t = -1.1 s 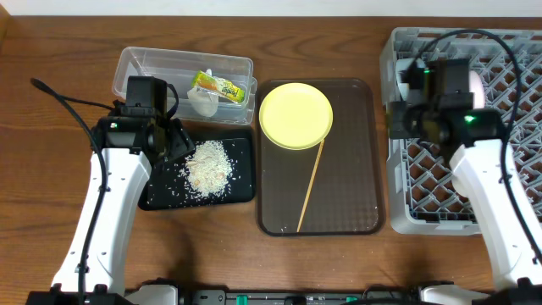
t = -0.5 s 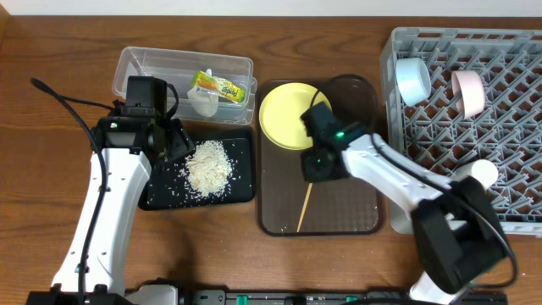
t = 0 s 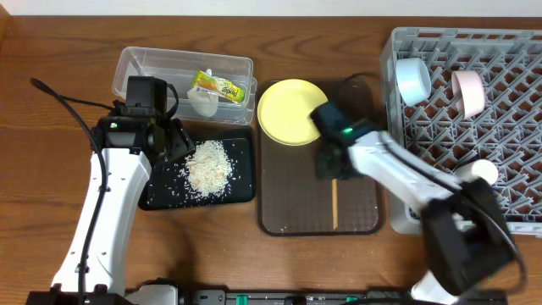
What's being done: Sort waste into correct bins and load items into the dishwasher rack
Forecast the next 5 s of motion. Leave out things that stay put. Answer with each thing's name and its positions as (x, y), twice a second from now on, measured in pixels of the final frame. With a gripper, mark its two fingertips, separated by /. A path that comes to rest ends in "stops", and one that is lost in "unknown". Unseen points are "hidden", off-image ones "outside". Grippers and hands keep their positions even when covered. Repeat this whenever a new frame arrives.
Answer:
yellow plate: (294, 112) (294, 112) (294, 112) (294, 112) (295, 115) (339, 104) (457, 95) (457, 130) (445, 125) stops
wooden chopstick: (334, 180) (413, 141) (416, 152) hidden (406, 156) stops
robot's left gripper: (143, 158)/(179, 142) (143, 158)/(179, 142) (143, 158)/(179, 142) (143, 158)/(179, 142) (143, 158)/(179, 142) (143, 158)/(179, 142) (143, 158)/(179, 142) (143, 158)/(179, 142) (149, 154)/(183, 137) (174, 151)/(212, 147) (165, 179)/(205, 177)
robot's right gripper: (336, 169)/(336, 169) (416, 126)/(416, 126) (409, 138)/(428, 138) (347, 104)/(365, 104) (322, 130)/(332, 132) (366, 114)/(366, 114) (514, 97)/(514, 97) (510, 118)/(510, 118) (443, 96)/(477, 98) (388, 121)/(428, 122) (395, 139)/(441, 142)

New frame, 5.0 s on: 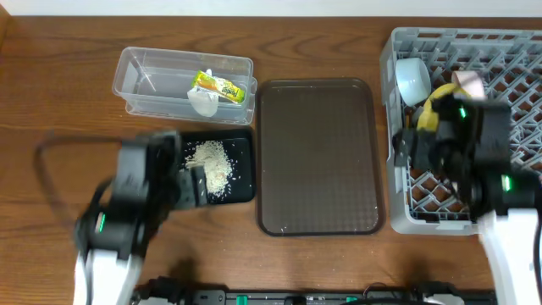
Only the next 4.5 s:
robot's left gripper: (165, 179)/(205, 177) (152, 195)/(194, 195) (152, 196)/(194, 196) (152, 196)/(195, 196) (153, 196)/(195, 196) (153, 196)/(195, 196) (148, 196)/(190, 195) (149, 175)/(188, 172) stops
robot's right gripper: (395, 139)/(441, 142) (399, 190)/(445, 192) (397, 204)/(444, 206) (398, 180)/(449, 173) (385, 178)/(431, 171) stops

